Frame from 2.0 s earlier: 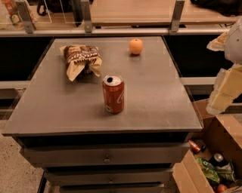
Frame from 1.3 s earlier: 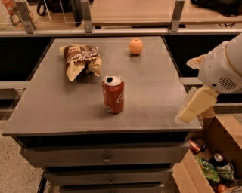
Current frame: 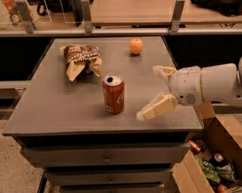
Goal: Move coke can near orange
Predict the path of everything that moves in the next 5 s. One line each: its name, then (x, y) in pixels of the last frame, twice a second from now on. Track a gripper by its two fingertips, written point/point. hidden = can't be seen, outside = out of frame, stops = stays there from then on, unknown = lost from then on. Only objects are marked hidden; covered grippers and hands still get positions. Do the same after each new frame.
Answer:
red coke can: (113, 94) (113, 94) (113, 94) (113, 94) (113, 95) (114, 96) (116, 96) (116, 93) (119, 81) (129, 67) (139, 64)
robot gripper: (139, 117)/(154, 69) (130, 118)/(143, 70) (120, 120)/(133, 72) (112, 117)/(123, 75) (107, 107)/(115, 82) (109, 104)/(117, 83) (111, 103)/(118, 82) (110, 101)/(119, 80) (113, 89)/(123, 69) (123, 75)/(132, 56) (133, 71)/(142, 54)

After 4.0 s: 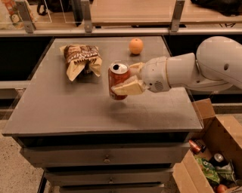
red coke can: (119, 81) (129, 67) (139, 64) (149, 66) (154, 65) (155, 62) (153, 49) (151, 35) (150, 35) (150, 37) (149, 40)
robot gripper: (113, 89)/(123, 69) (123, 75)/(132, 56) (133, 71)/(142, 54) (144, 72)/(153, 57) (148, 71)/(158, 56) (150, 68)/(159, 53) (148, 56)/(157, 40) (145, 43)/(154, 27) (144, 42)/(154, 27) (143, 44)/(153, 30) (142, 46)/(152, 33)

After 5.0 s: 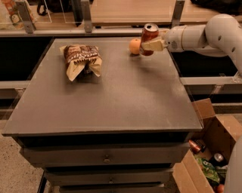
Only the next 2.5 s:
red coke can: (149, 40) (150, 42) (151, 45) (152, 46) stops
robot gripper: (142, 46)/(152, 33) (144, 48)/(153, 35) (145, 50)/(154, 38) (146, 52)/(155, 40) (146, 54)/(157, 41) (145, 58)/(163, 37)

